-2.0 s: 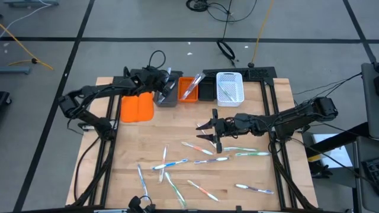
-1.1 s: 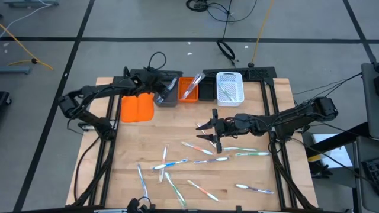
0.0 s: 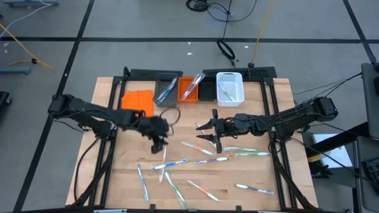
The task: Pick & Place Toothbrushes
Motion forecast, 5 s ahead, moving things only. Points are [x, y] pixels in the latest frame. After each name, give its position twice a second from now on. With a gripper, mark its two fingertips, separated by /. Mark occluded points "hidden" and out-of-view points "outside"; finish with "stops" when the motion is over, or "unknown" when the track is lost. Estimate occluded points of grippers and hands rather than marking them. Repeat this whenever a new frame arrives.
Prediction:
wrapped blue toothbrush: [170, 164] [170, 164] [170, 164] [170, 164] [172, 161] [175, 151] [178, 143] [180, 137] [182, 134] [185, 133] [188, 132]
robot's left gripper: [167, 138]/[168, 144] [166, 160]/[166, 167] [168, 161]/[169, 168] [169, 161]/[170, 165] [170, 162]/[170, 163] [175, 151]/[175, 151] [178, 144]/[178, 144] [179, 138]/[179, 138] [180, 134]/[180, 134] [182, 134]/[182, 134] [186, 133]/[186, 133]

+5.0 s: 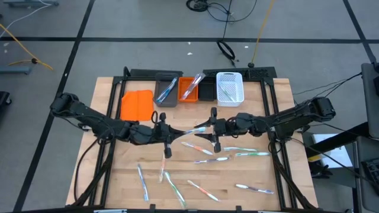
wrapped blue toothbrush: [188, 132] [189, 131] [198, 125] [202, 112] [199, 107] [194, 107] [193, 107] [193, 106] [184, 92] [170, 80] [165, 80]
robot's left gripper: [186, 133]/[186, 133] [186, 132]/[186, 132] [182, 117]/[184, 121] [184, 115]/[185, 121] [184, 108]/[186, 113] [189, 108]/[191, 114] [191, 110]/[192, 113] [191, 112]/[191, 112] [181, 99]/[181, 99] [168, 86]/[169, 86] [163, 85]/[164, 86]
robot's right gripper: [195, 134]/[194, 128] [192, 130]/[192, 130] [195, 124]/[195, 124] [200, 111]/[200, 111] [197, 104]/[198, 103] [191, 108]/[191, 108] [191, 107]/[191, 106] [191, 107]/[192, 106] [193, 110]/[194, 106] [192, 121]/[193, 118] [193, 126]/[194, 123]

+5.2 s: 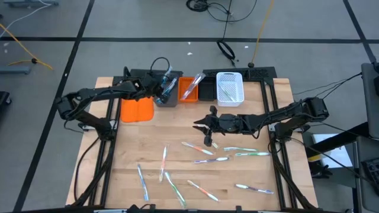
wrapped blue toothbrush: [165, 82] [168, 86] [169, 88] stops
wrapped orange toothbrush: [163, 163] [163, 163] [163, 163] [163, 163] [163, 163] [163, 163] [163, 163] [157, 160] [163, 154] [174, 145] [178, 140]
robot's left gripper: [163, 88]/[163, 89] [164, 93]/[165, 93] [162, 91]/[166, 94] [163, 93]/[167, 96] [161, 124]/[164, 127] [159, 143]/[163, 147] [161, 153]/[165, 156] [163, 154]/[163, 154] [170, 146]/[170, 146] [180, 139]/[180, 139] [185, 132]/[185, 133]

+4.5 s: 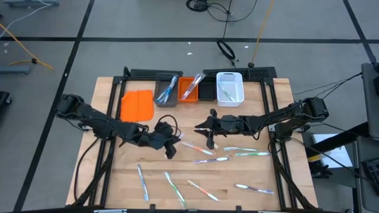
wrapped orange toothbrush: [174, 145] [178, 140] [181, 135] [183, 132] [184, 131] [184, 131] [186, 126] [197, 102] [206, 87] stops
robot's left gripper: [180, 139]/[180, 139] [185, 132]/[185, 133] [189, 131]/[189, 131] [190, 128]/[190, 129] [190, 128]/[190, 128] [190, 126]/[190, 127] [185, 119]/[187, 124] [180, 119]/[183, 127] stops
robot's right gripper: [195, 130]/[195, 127] [193, 133]/[193, 127] [191, 132]/[192, 124] [190, 129]/[191, 121] [191, 124]/[191, 123] [191, 124]/[191, 123] [192, 121]/[192, 121] [201, 98]/[201, 98] [209, 82]/[209, 82] stops

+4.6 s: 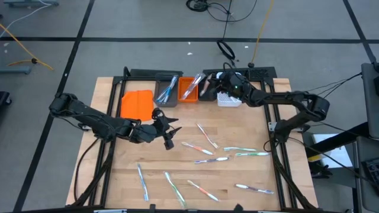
robot's left gripper: [179, 119]/[182, 127] [179, 118]/[182, 126] [179, 118]/[182, 125] [179, 118]/[182, 125] [179, 118]/[182, 125] [179, 117]/[182, 124] [179, 117]/[182, 124] [191, 134]/[192, 142] [191, 143]/[190, 150] [189, 141]/[188, 147] [188, 143]/[188, 143]
robot's right gripper: [208, 80]/[208, 79] [207, 81]/[207, 81] [208, 81]/[210, 79] [207, 81]/[213, 77] [206, 84]/[212, 79] [209, 75]/[216, 71] [208, 78]/[215, 73] [196, 101]/[200, 94] [195, 111]/[198, 104] [194, 114]/[197, 106] [194, 114]/[197, 107]

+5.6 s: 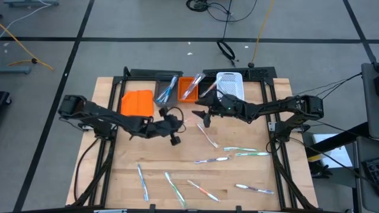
wrapped orange toothbrush: [184, 121] [188, 111] [189, 106] [191, 106] [192, 105] [196, 100] [202, 95] [209, 90] [210, 87] stops
robot's left gripper: [184, 122]/[184, 122] [180, 116]/[180, 116] [179, 113]/[179, 113] [185, 113]/[185, 113] [185, 113]/[185, 113] [180, 109]/[181, 112] [179, 112]/[181, 115] stops
robot's right gripper: [192, 111]/[195, 103] [191, 106]/[193, 98] [192, 103]/[195, 96] [191, 103]/[193, 98] [191, 104]/[192, 103] [194, 99]/[194, 98] [206, 86]/[206, 86] [213, 82]/[213, 82] [214, 84]/[214, 83] [211, 84]/[212, 84] [209, 87]/[210, 86]

